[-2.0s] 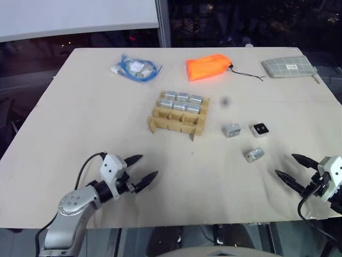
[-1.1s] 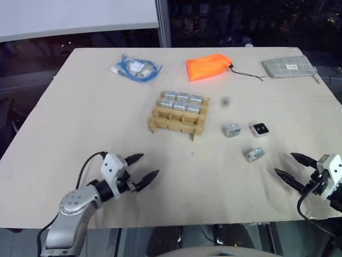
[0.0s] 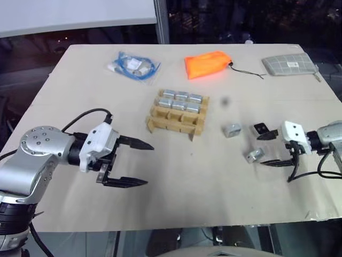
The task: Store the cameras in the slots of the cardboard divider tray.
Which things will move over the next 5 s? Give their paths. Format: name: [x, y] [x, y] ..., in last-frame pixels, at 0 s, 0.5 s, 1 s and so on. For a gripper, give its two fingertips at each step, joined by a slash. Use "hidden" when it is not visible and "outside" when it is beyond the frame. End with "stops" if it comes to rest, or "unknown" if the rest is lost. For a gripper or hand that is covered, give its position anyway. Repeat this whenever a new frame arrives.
small silver camera with black face: [255, 155] [249, 150] [243, 148] [243, 148] [243, 148] [242, 147] [239, 147] [236, 146] [208, 140] [191, 138] [188, 140]
left gripper: [154, 149]/[148, 183] [154, 153]/[149, 187] [154, 154]/[149, 188] [154, 153]/[149, 187] [154, 153]/[152, 186] [156, 147]/[154, 179] [158, 143]/[158, 174] [160, 139]/[162, 168] [175, 139]/[182, 158] [184, 139]/[192, 153] [186, 139]/[192, 149]
right gripper: [256, 139]/[260, 163] [255, 145]/[256, 154] [253, 148]/[255, 154] [251, 138]/[255, 161] [258, 131]/[245, 149] [258, 126]/[242, 140] [250, 133]/[237, 146] [242, 139]/[232, 152] [210, 132]/[207, 149] [191, 127]/[191, 147] [188, 128]/[188, 149]

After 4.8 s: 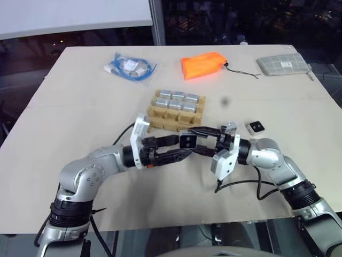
small silver camera with black face: [188, 140] [189, 140] [168, 119] [158, 108] [159, 107] [161, 108] [162, 108] stops
small silver camera with black face: [255, 128] [255, 128] hidden [263, 130] [263, 129] [262, 129] [262, 129] [262, 129] [260, 128] stops
small silver camera: [229, 128] [229, 128] [229, 128] [234, 129] [236, 129] [236, 128] [236, 128] [235, 128] [234, 128] stops
left gripper: [185, 138]/[192, 152] [186, 141]/[191, 145] [166, 119]/[169, 126] [157, 107]/[157, 114] [159, 104]/[160, 112] [162, 104]/[163, 113] [162, 104]/[164, 113] [162, 103]/[163, 113] [161, 97]/[162, 112] [159, 108]/[161, 127] [161, 125]/[162, 144]
right gripper: [188, 128]/[188, 148] [188, 127]/[189, 150] [221, 125]/[215, 150] [238, 118]/[229, 142] [242, 111]/[230, 134] [241, 109]/[227, 131] [239, 109]/[226, 132] [240, 111]/[226, 133] [246, 116]/[232, 136] [257, 123]/[242, 140] [268, 127]/[252, 137]

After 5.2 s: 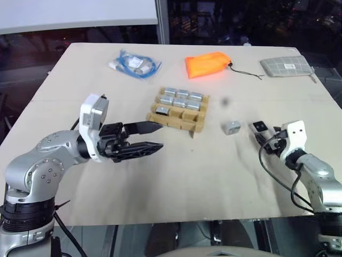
small silver camera with black face: [259, 127] [259, 125] [258, 124] [258, 120] [259, 113] [233, 116] [207, 119] [198, 115] [186, 108] [171, 100] [176, 110]
left gripper: [163, 126]/[164, 145] [161, 126]/[164, 147] [158, 125]/[162, 147] [159, 125]/[163, 146] [162, 123]/[166, 143] [182, 120]/[186, 134] [201, 118]/[207, 124] [192, 112]/[198, 118] [180, 104]/[185, 112] [166, 92]/[171, 102] [173, 103]/[180, 115]
right gripper: [271, 127]/[255, 134] [266, 124]/[252, 128] [265, 124]/[252, 128] [265, 120]/[252, 125] [266, 112]/[253, 119] [239, 111]/[230, 124] [213, 110]/[207, 129] [225, 112]/[216, 132] [240, 113]/[228, 135] [249, 119]/[238, 143] [242, 113]/[230, 135]

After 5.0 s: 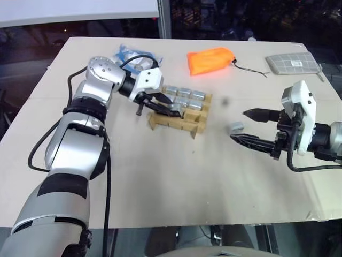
small silver camera with black face: [164, 110] [164, 110] [162, 110] [162, 110] [163, 110] [159, 111] stops
small silver camera with black face: [176, 110] [177, 112] [175, 110] [175, 112] [177, 113] [173, 114] stops
small silver camera: [236, 128] [236, 128] [234, 128] [234, 128] [234, 128] [231, 127] [229, 127] [230, 127] [230, 127] [221, 115] [189, 104]
left gripper: [173, 103]/[180, 115] [174, 104]/[182, 117] [173, 103]/[180, 115] [174, 103]/[178, 115] [173, 96]/[171, 112] [158, 100]/[159, 116] [150, 137]/[152, 154] [148, 131]/[152, 150] [145, 132]/[150, 153] [142, 128]/[148, 149] [137, 124]/[142, 142]
right gripper: [242, 113]/[230, 135] [245, 113]/[230, 134] [241, 115]/[226, 137] [237, 116]/[221, 138] [240, 118]/[224, 138] [253, 124]/[234, 137] [251, 114]/[245, 134] [236, 115]/[236, 135] [229, 118]/[229, 129] [223, 108]/[222, 117] [193, 97]/[191, 108]

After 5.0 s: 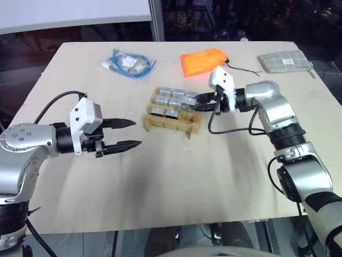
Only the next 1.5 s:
small silver camera: [189, 104] [187, 107] [189, 115] [186, 116]
right gripper: [193, 97]/[191, 108] [192, 101]/[189, 110] [193, 109]/[190, 118] [194, 100]/[190, 118]

